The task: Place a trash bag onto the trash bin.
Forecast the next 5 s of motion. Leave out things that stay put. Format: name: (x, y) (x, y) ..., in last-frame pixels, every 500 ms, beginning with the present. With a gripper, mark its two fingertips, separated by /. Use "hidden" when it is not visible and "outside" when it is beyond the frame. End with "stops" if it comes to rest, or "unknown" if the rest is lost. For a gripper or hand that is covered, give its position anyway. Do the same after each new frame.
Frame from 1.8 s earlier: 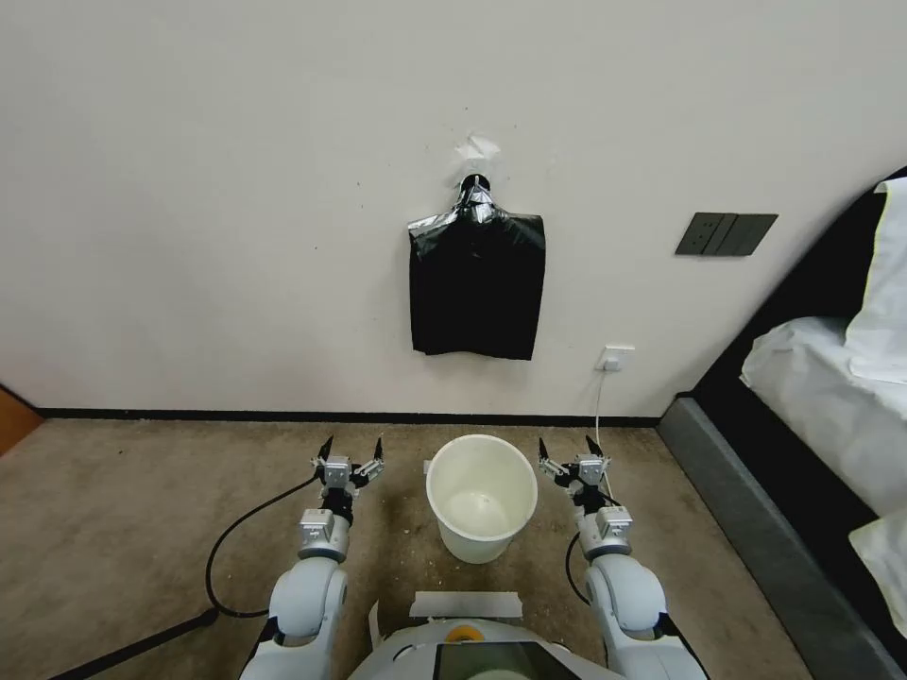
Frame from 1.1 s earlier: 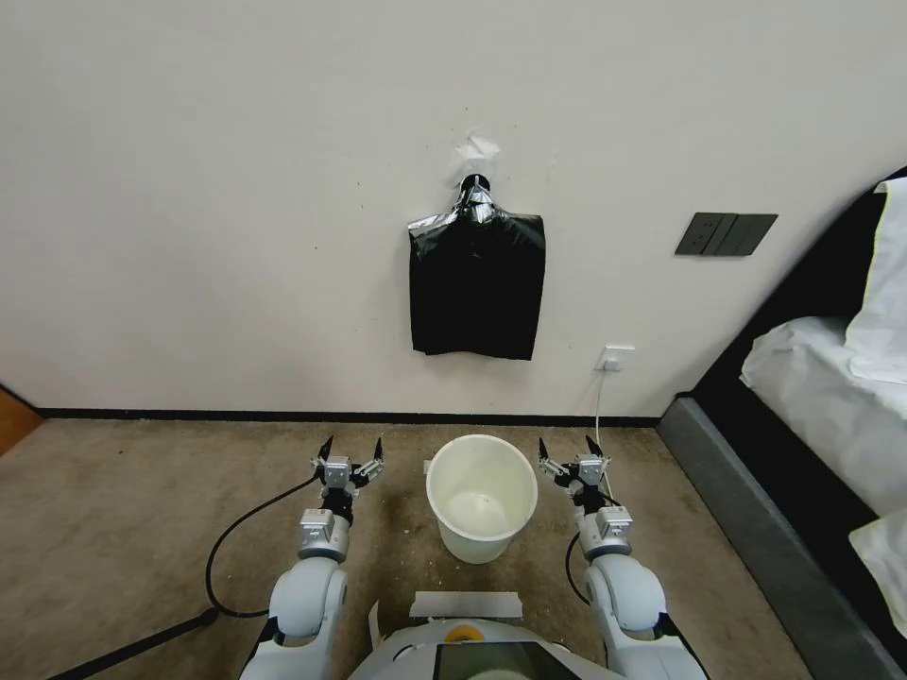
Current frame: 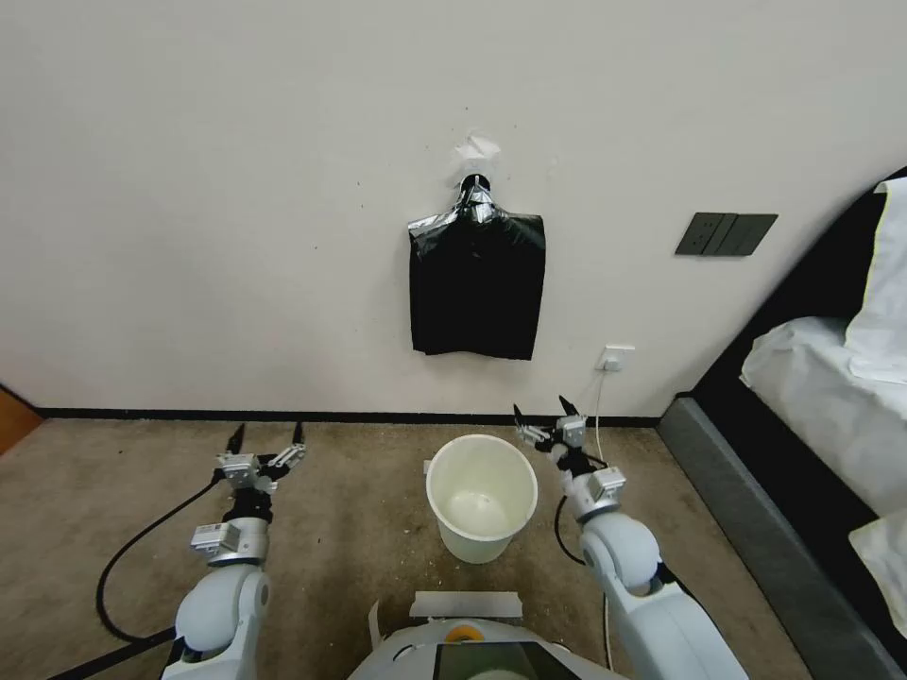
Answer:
robot's left gripper: (246, 426)/(301, 421) (284, 418)/(332, 417) (293, 414)/(341, 417) (293, 418)/(340, 420) (292, 423)/(339, 423) stops
robot's right gripper: (557, 395)/(513, 404) (519, 314)/(485, 303) (490, 244)/(454, 222) (495, 221)/(458, 200) (493, 215)/(463, 200) (486, 211)/(477, 207) (481, 212)/(477, 211) (478, 216)/(478, 216) (481, 235)/(480, 235) (482, 264)/(481, 264) (480, 281)/(479, 281)

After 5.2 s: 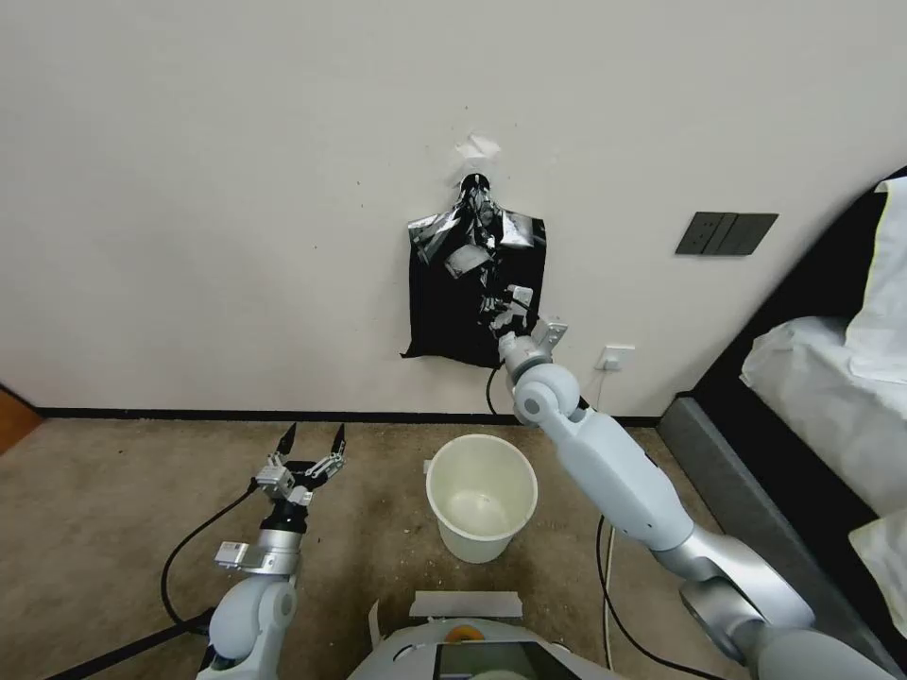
robot's left gripper: (297, 426)/(344, 426) (301, 425)/(347, 426) (301, 423)/(348, 425) (304, 418)/(351, 421) (323, 352)/(369, 368) (358, 279)/(400, 304) (427, 257)/(468, 275) (450, 273)/(492, 283) (449, 276)/(474, 280) (465, 279)/(467, 280) (462, 267)/(463, 267)
robot's right gripper: (480, 287)/(480, 287) (484, 304)/(484, 304) (481, 329)/(480, 329) (479, 357)/(479, 357) (478, 369)/(478, 369) (451, 352)/(451, 352) (457, 345)/(457, 345) (464, 340)/(464, 340) (469, 341)/(469, 341) (473, 342)/(473, 342) (486, 341)/(472, 343)

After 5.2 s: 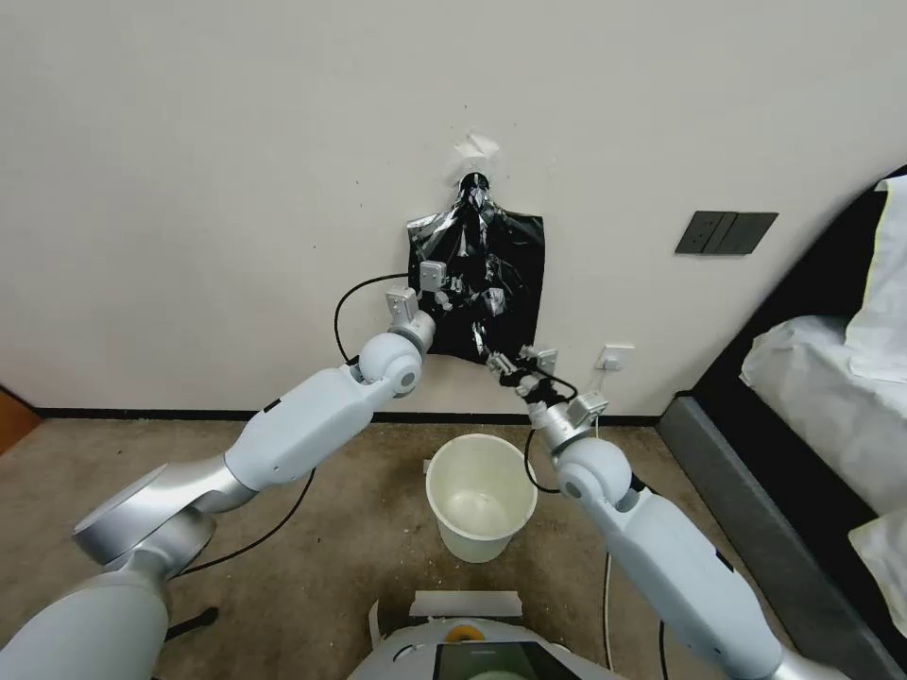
black trash bag: (475, 288) (476, 288) (476, 289) (476, 294) (475, 302) (477, 326) (482, 371) (482, 406) (476, 433) (479, 449) (480, 466)
robot's left gripper: (464, 266)/(464, 266) (466, 266)/(467, 266) (471, 269)/(472, 269) (468, 273)/(468, 273) (453, 294)/(453, 294) (425, 318)/(425, 318) (433, 368)/(433, 368) (430, 391)/(430, 391) (437, 409)/(438, 409) (439, 428)/(439, 428) (430, 461)/(431, 461)
robot's right gripper: (506, 326)/(482, 331) (523, 300)/(478, 315) (515, 299)/(488, 308) (502, 299)/(499, 300) (504, 308)/(504, 308) (501, 333)/(501, 333) (511, 359)/(511, 359) (507, 399)/(506, 399) (505, 422)/(504, 422) (506, 436)/(505, 436) (511, 456)/(511, 456)

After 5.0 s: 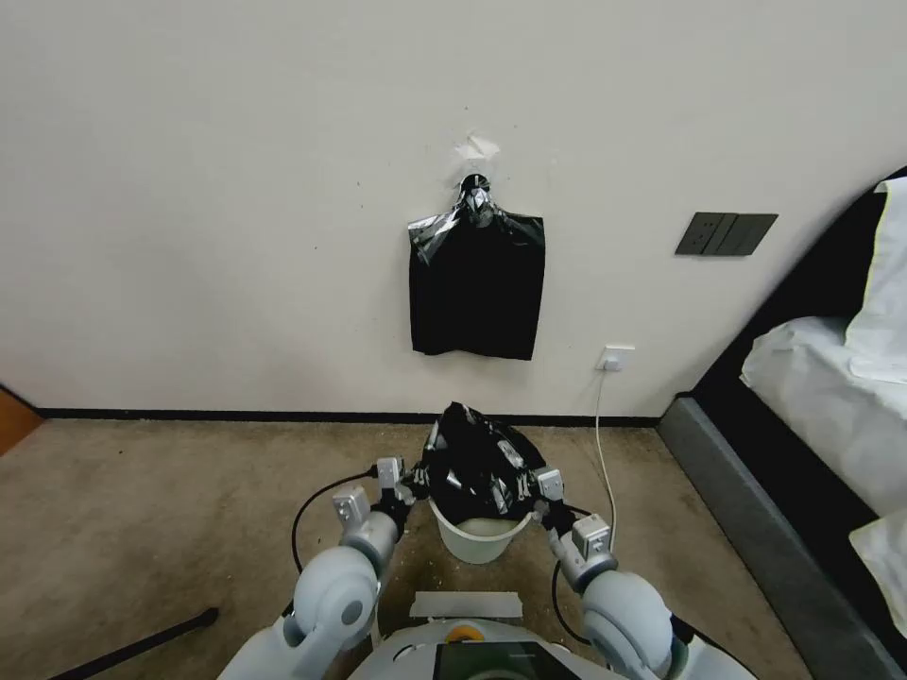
black trash bag: (480, 466) (482, 489) (481, 505) (485, 517) (484, 518) stops
robot's left gripper: (430, 461)/(431, 461) (421, 483)/(422, 483) (417, 503)/(417, 503) (417, 531)/(418, 531) (416, 525)/(416, 525) (415, 519)/(415, 519) (404, 518)/(421, 520) (386, 516)/(424, 532) (391, 507)/(426, 536) (382, 515)/(410, 555) (387, 509)/(416, 549)
robot's right gripper: (511, 456)/(511, 456) (530, 491)/(530, 491) (544, 506)/(544, 506) (548, 531)/(548, 531) (547, 539)/(547, 539) (544, 532)/(543, 532) (543, 535)/(532, 543) (563, 528)/(533, 557) (555, 540)/(514, 571) (546, 535)/(505, 566) (540, 505)/(500, 539)

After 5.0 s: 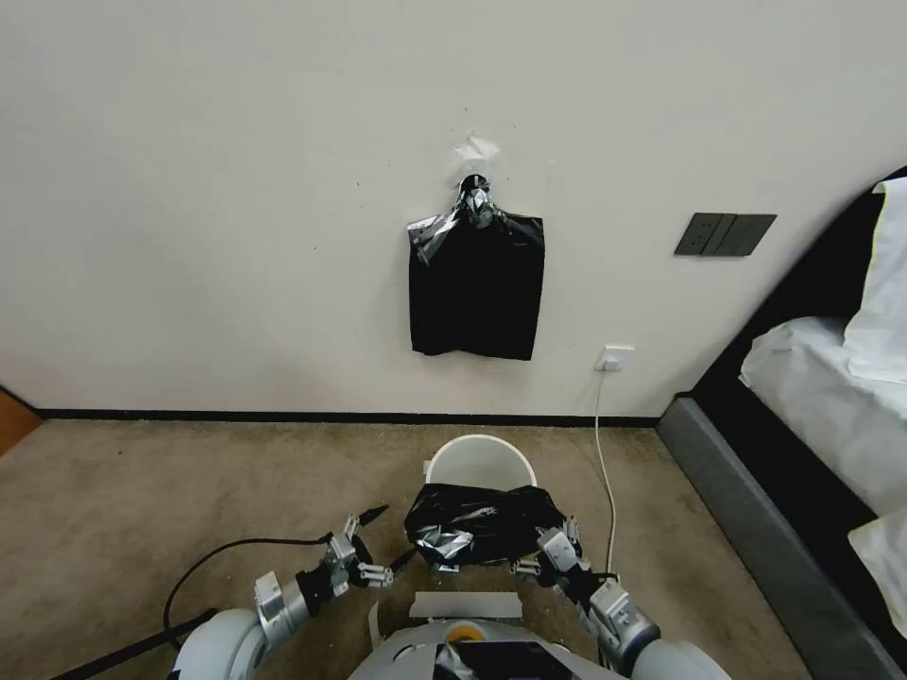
black trash bag: (483, 526) (483, 526) (483, 526) (483, 526) (483, 526) (481, 527) (478, 530) (449, 529) (426, 505) (427, 494) (429, 511)
white trash bin: (482, 497) (482, 497) (482, 497) (482, 497) (482, 497) (480, 498) (479, 500) (465, 499) (457, 483) (465, 486) (469, 509)
robot's left gripper: (387, 509)/(416, 549) (376, 489)/(409, 524) (288, 426)/(340, 436) (294, 450)/(347, 454) (315, 463)/(364, 467) (319, 466)/(367, 470) (320, 469)/(368, 473) (326, 472)/(374, 476) (322, 474)/(370, 477) (298, 467)/(348, 467) (305, 469)/(354, 469)
robot's right gripper: (540, 505)/(500, 539) (540, 502)/(500, 535) (527, 426)/(493, 465) (501, 418)/(487, 455) (484, 435)/(477, 465) (479, 442)/(477, 453) (481, 444)/(478, 454) (486, 457)/(483, 459) (496, 451)/(496, 451) (513, 471)/(513, 471) (516, 504)/(515, 503)

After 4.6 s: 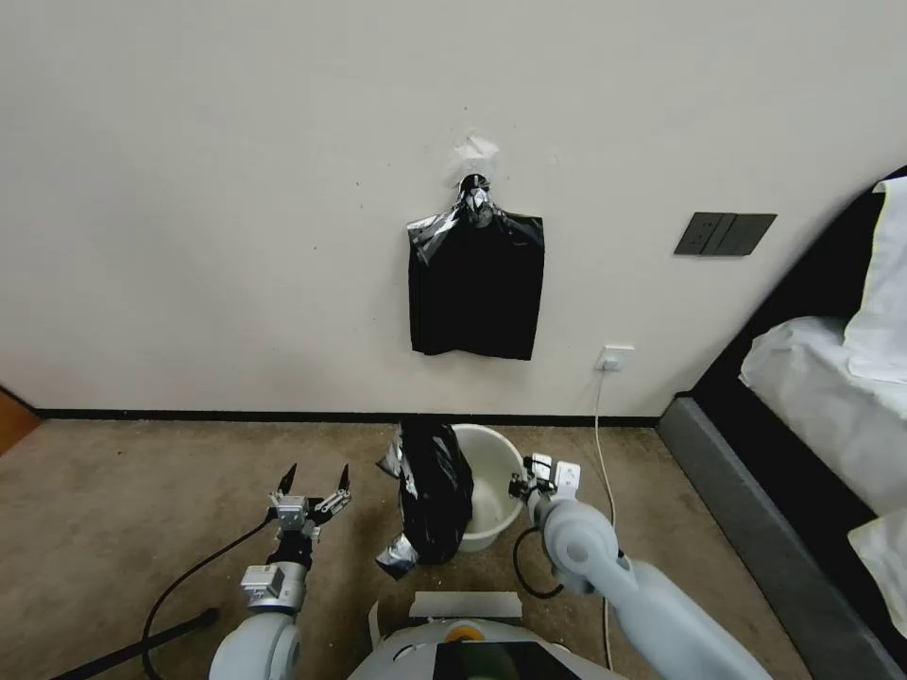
black trash bag: (428, 493) (429, 516) (431, 514) (431, 514) (431, 514) (432, 513) stops
white trash bin: (468, 487) (469, 514) stops
robot's left gripper: (297, 467)/(347, 467) (305, 469)/(354, 469) (305, 468)/(355, 468) (292, 473)/(342, 466) (300, 475)/(350, 468) (312, 478)/(361, 472) (331, 487)/(377, 483) (372, 498)/(415, 501) (398, 516)/(438, 512) (407, 510)/(442, 503) (409, 512)/(440, 506)
robot's right gripper: (515, 477)/(515, 477) (516, 505)/(514, 504) (536, 501)/(509, 495) (457, 469)/(417, 496) (442, 486)/(401, 511) (435, 489)/(408, 505) (427, 491)/(422, 493) (427, 485)/(427, 485) stops

